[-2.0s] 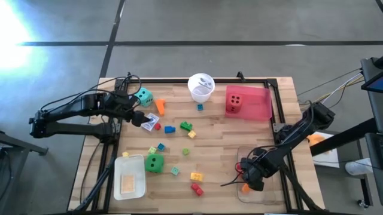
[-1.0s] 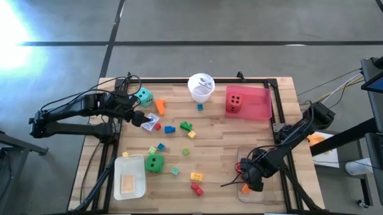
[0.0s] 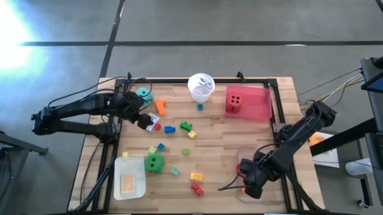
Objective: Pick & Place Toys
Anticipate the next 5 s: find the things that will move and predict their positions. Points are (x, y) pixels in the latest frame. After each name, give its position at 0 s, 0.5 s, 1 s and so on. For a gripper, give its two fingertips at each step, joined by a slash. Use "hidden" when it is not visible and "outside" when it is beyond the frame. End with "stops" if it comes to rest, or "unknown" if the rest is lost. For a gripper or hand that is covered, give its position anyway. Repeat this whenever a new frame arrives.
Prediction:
robot's left gripper: (146, 120)/(153, 124) (145, 118)/(155, 122) (141, 117)/(148, 121) (141, 118)/(148, 123) (140, 121)/(146, 125) (141, 119)/(150, 125) (141, 119)/(151, 127) (142, 121)/(152, 128) (143, 124)/(153, 131) (144, 123)/(152, 130) (139, 125)/(148, 131)
robot's right gripper: (249, 185)/(253, 172) (232, 164)/(240, 153) (228, 158)/(236, 146) stops

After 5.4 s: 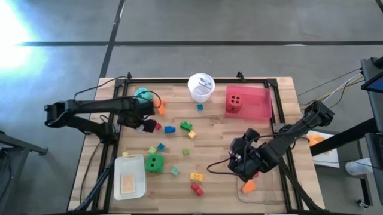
blue and white card deck: (142, 123) (131, 143) (129, 163) (131, 171) (134, 175) (135, 176) (136, 177) (137, 178) stops
robot's left gripper: (136, 128)/(147, 131) (134, 143)/(145, 148) (122, 168)/(134, 172) (127, 185)/(140, 189) (123, 184)/(136, 186) (126, 184)/(139, 185) (129, 185)/(141, 186) (127, 184)/(142, 187) (126, 184)/(141, 186) (127, 183)/(141, 186) (128, 179)/(142, 184)
robot's right gripper: (229, 152)/(236, 139) (228, 151)/(237, 140) (226, 153)/(235, 143) (224, 154)/(233, 144) (224, 155)/(233, 145) stops

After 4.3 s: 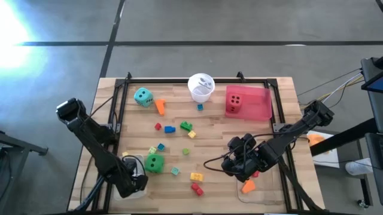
robot's left gripper: (126, 183)/(140, 187) (127, 182)/(141, 186) (143, 168)/(152, 179) (151, 158)/(156, 174) (155, 157)/(158, 174) (157, 158)/(159, 174) (159, 157)/(159, 172) (160, 158)/(157, 173) (158, 158)/(156, 168) (158, 158)/(158, 167) (160, 163)/(162, 171)

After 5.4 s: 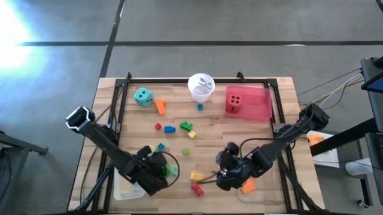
large green die: (162, 167) (179, 165) (182, 163) (185, 165) (188, 168) (189, 170) (189, 171) (188, 171) (190, 170) (203, 153) (218, 132)
robot's left gripper: (162, 163)/(164, 168) (177, 159)/(180, 163) (179, 156)/(181, 160) (182, 158)/(184, 161) (185, 160)/(186, 163) (187, 162)/(188, 165) (187, 162)/(188, 164) (187, 159)/(189, 167) (182, 154)/(187, 164) (166, 148)/(172, 156) (163, 148)/(170, 155)
robot's right gripper: (212, 172)/(216, 159) (200, 184)/(199, 167) (197, 182)/(196, 164) (197, 183)/(196, 161) (197, 181)/(195, 160) (194, 177)/(193, 156) (194, 173)/(193, 165) (194, 173)/(193, 166) (197, 172)/(197, 166) (205, 162)/(206, 156) (221, 134)/(223, 130)

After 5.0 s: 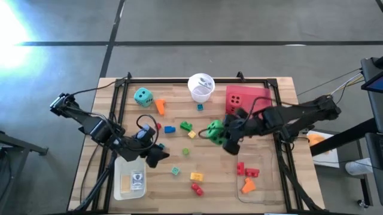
large green die: (218, 132) (236, 106) (246, 96) (250, 97) (251, 100) (252, 100) (251, 98) (250, 99) (249, 100) (247, 102) (245, 103)
robot's left gripper: (163, 148)/(170, 155) (155, 132)/(164, 136) (156, 117)/(164, 121) (156, 110)/(164, 115) stops
robot's right gripper: (221, 134)/(223, 130) (239, 107)/(243, 104) (248, 94)/(251, 92) (252, 96)/(255, 94) (253, 100)/(256, 98) (251, 102)/(255, 102) (251, 98)/(254, 99) (251, 101)/(254, 102) (249, 101)/(252, 102) (247, 102)/(249, 103) (246, 103)/(249, 104)

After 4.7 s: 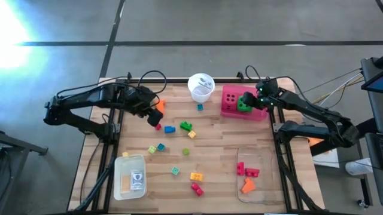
robot's right gripper: (246, 103)/(249, 104) (246, 104)/(249, 104) (245, 103)/(250, 105) (243, 102)/(253, 105) (245, 101)/(255, 105) (254, 100)/(259, 101) (258, 103)/(258, 103) (252, 102)/(252, 102) (251, 103)/(252, 103) (254, 102)/(255, 102) (246, 96)/(247, 96)

